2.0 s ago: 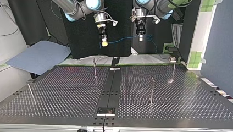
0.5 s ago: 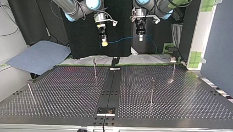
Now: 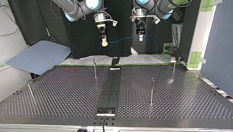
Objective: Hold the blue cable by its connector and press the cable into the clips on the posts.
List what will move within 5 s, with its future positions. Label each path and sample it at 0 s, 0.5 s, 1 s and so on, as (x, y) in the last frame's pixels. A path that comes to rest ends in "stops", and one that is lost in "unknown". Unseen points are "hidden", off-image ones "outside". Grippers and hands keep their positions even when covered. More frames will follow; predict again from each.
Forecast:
robot's left gripper: (141, 40) (141, 40) (141, 40) (141, 40) (141, 40) (141, 40) (141, 40) (145, 38) (145, 36) (147, 38) (146, 45)
robot's right gripper: (105, 43) (105, 43) (105, 43) (105, 43) (105, 43) (105, 43) (105, 43) (105, 43) (104, 39) (105, 41) (107, 49)

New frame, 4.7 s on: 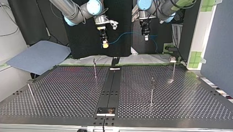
blue cable with connector: (136, 38) (137, 41) (138, 44) (140, 47) (141, 50) (142, 53) (143, 58) (143, 63) (144, 67) (143, 72) (144, 76)
robot's left gripper: (147, 39) (146, 48) (148, 54) (152, 55) (154, 57) (157, 61) (160, 68) (163, 76) (162, 80) (165, 84) (166, 87)
robot's right gripper: (106, 44) (107, 52) (109, 53) (112, 57) (115, 63) (115, 69) (114, 75) (116, 80) (115, 83) (110, 86) (108, 86)

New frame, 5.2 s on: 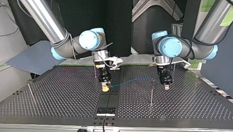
blue cable with connector: (144, 76) (144, 76) (143, 78) (142, 79) (141, 80) (142, 78) (142, 80) (142, 78) (142, 77) (143, 77) (144, 77)
robot's left gripper: (167, 89) (168, 94) (168, 96) (169, 99) (171, 98) (170, 94) (167, 84) (161, 76) (158, 73) (157, 74) (156, 75)
robot's right gripper: (107, 86) (104, 88) (99, 89) (92, 89) (90, 88) (96, 89) (97, 88) (99, 88) (100, 87) stops

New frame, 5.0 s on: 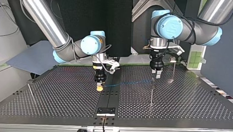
robot's left gripper: (156, 75) (152, 75) (144, 78) (143, 86) (143, 91) (143, 91) (144, 90) (143, 90) (143, 89) (141, 89) (138, 86)

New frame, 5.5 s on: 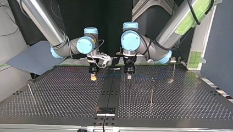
blue cable with connector: (142, 73) (141, 71) (141, 68) (141, 66) (140, 65) (139, 63) (138, 64) (137, 66) (135, 67) (134, 67) (133, 67)
robot's left gripper: (130, 78) (128, 73) (123, 67) (118, 62) (115, 62) (115, 59) (114, 57) (110, 59) (106, 60) (104, 61) (100, 62)
robot's right gripper: (95, 76) (94, 69) (92, 65) (89, 60) (87, 52) (86, 47) (83, 52) (79, 53) (76, 57) (73, 59) (72, 61)

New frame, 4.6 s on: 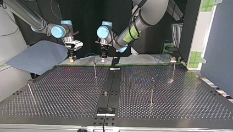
robot's left gripper: (103, 61) (100, 62) (102, 63) (101, 64) (100, 61) (97, 59) (99, 62) (99, 65) (101, 63) (102, 65) (101, 70)
robot's right gripper: (73, 59) (72, 61) (72, 62) (72, 63) (72, 63) (73, 63) (73, 63) (73, 64) (73, 64) stops

